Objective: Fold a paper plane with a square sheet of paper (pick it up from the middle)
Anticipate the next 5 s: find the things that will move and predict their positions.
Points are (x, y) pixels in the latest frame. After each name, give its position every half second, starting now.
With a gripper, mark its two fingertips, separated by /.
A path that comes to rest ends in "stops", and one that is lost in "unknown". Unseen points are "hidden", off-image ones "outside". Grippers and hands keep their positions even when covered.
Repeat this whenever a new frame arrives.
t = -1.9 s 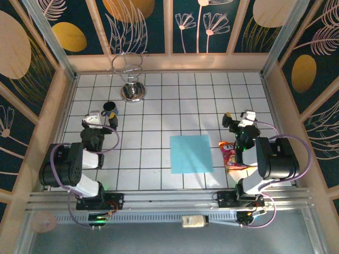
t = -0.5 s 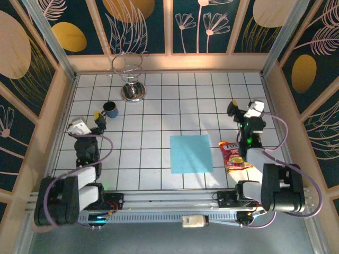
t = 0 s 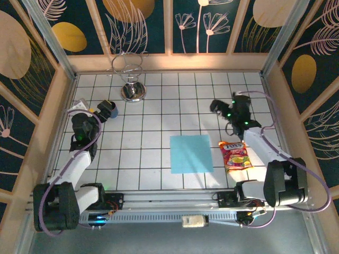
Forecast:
light blue paper sheet: (191, 154) (191, 154) (180, 140) (174, 131) (172, 127) (172, 127) (170, 127) (168, 126) (166, 126) (168, 118) (171, 108)
robot's left gripper: (92, 109)/(105, 101) (139, 115)/(149, 110) (141, 123)/(153, 116) (141, 122)/(153, 115) (155, 118)/(165, 112) (161, 119)/(172, 115) (159, 123)/(171, 119) (159, 124)/(170, 119) (159, 125)/(166, 122) (164, 112)/(167, 111) (168, 99)/(170, 98)
robot's right gripper: (214, 103)/(229, 110) (181, 134)/(194, 138) (174, 130)/(186, 136) (171, 109)/(180, 115) (184, 117)/(189, 120) (183, 123)/(188, 126) (181, 121)/(186, 124) (177, 121)/(180, 124) (172, 122)/(175, 124) (185, 108)/(189, 113) (179, 103)/(183, 107)

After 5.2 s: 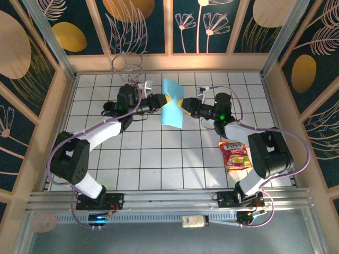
light blue paper sheet: (173, 104) (172, 106) (172, 106) (183, 102) (176, 114) (170, 127) (168, 127) stops
robot's left gripper: (168, 100)/(170, 99) (165, 104)/(167, 102) (160, 109)/(165, 105) (144, 112)/(155, 105) (142, 120)/(153, 114) (148, 129)/(158, 123) (154, 128)/(163, 124) (156, 128)/(161, 125) stops
robot's right gripper: (178, 103)/(180, 106) (179, 106)/(180, 107) (180, 105)/(180, 105) (183, 98)/(183, 98) (166, 118)/(166, 118) (170, 125)/(170, 125) (170, 123)/(170, 123) (169, 124)/(169, 124) (174, 122)/(176, 124) (183, 117)/(185, 119) (183, 117)/(185, 119)

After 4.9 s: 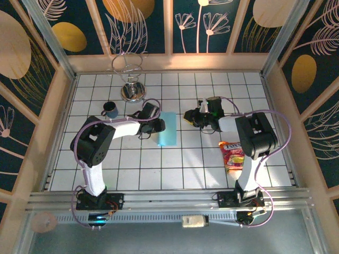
robot's left gripper: (155, 129)/(161, 128) (155, 129)/(162, 128) (155, 129)/(162, 129) (155, 129)/(162, 129) (155, 129)/(162, 129) (155, 128)/(163, 128) (154, 116)/(161, 114) (168, 125)/(169, 125) (167, 127)/(168, 127) (167, 128)/(168, 127) (161, 129)/(162, 129)
robot's right gripper: (183, 117)/(185, 119) (182, 117)/(184, 119) (180, 117)/(182, 119) (175, 119)/(176, 120) (171, 125)/(171, 125) (171, 126)/(171, 126) stops

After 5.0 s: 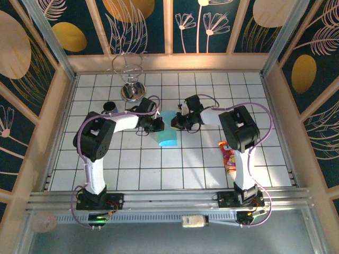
robot's left gripper: (162, 129)/(162, 129) (159, 122)/(160, 122) (163, 127)/(163, 127) (159, 124)/(160, 124) (156, 116)/(157, 115) (164, 124)/(165, 123) (150, 121)/(151, 120) (164, 115)/(165, 114) (159, 120)/(161, 119) (157, 112)/(158, 112) (162, 112)/(163, 112)

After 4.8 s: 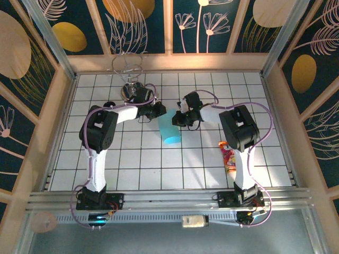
robot's left gripper: (164, 113)/(165, 112) (159, 111)/(160, 111) (154, 111)/(155, 110) (165, 128)/(166, 127) (162, 131)/(163, 131) (165, 127)/(165, 126) (165, 139)/(166, 139) (162, 135)/(163, 134) (167, 134)/(168, 133) (159, 140)/(159, 140) (159, 128)/(162, 127)

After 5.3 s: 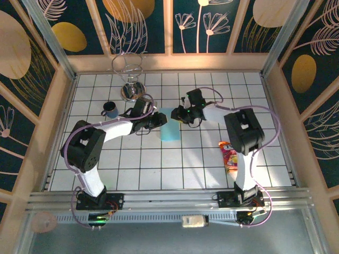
robot's right gripper: (171, 117)/(176, 119) (182, 127)/(189, 131) (178, 132)/(183, 136) (176, 134)/(180, 137) (175, 133)/(177, 135) (177, 134)/(177, 134) (176, 140)/(176, 140) (175, 140)/(177, 141) (177, 137)/(178, 138) stops

